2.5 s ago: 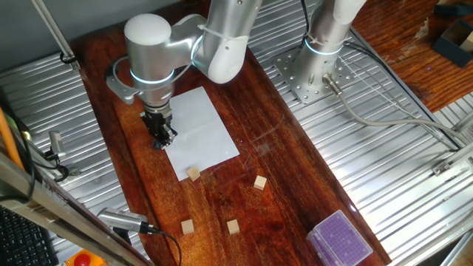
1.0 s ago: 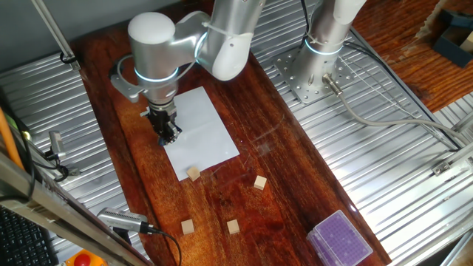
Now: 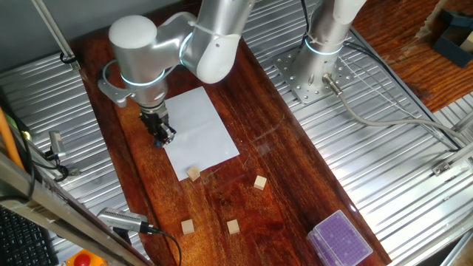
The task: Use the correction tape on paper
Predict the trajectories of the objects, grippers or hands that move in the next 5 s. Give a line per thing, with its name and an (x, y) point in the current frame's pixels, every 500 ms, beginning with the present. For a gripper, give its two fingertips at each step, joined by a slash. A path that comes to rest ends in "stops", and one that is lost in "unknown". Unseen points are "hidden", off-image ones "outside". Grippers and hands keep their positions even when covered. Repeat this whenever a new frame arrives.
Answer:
dark blue correction tape: (164, 138) (168, 135) (169, 136) (168, 137) (165, 139) (165, 140) (167, 142) (172, 145) (175, 147) (178, 145) (182, 143)
gripper: (163, 144)/(160, 142) (168, 141)/(165, 138) (169, 142)/(166, 140) (168, 144)/(165, 142) (164, 146)/(161, 144) (164, 146)/(161, 144) (166, 146)/(163, 144) (172, 151)/(170, 149) (174, 150)/(171, 147) (178, 148)/(175, 145) (182, 147)/(179, 144)

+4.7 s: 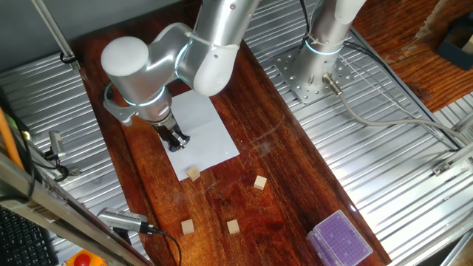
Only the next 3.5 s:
gripper: (179, 148)/(176, 145) (183, 147)/(180, 145) (185, 147)/(182, 145) (187, 149)/(179, 143) (187, 145)/(178, 140) (179, 134)/(170, 129) (174, 131)/(174, 131) (173, 132)/(173, 132)

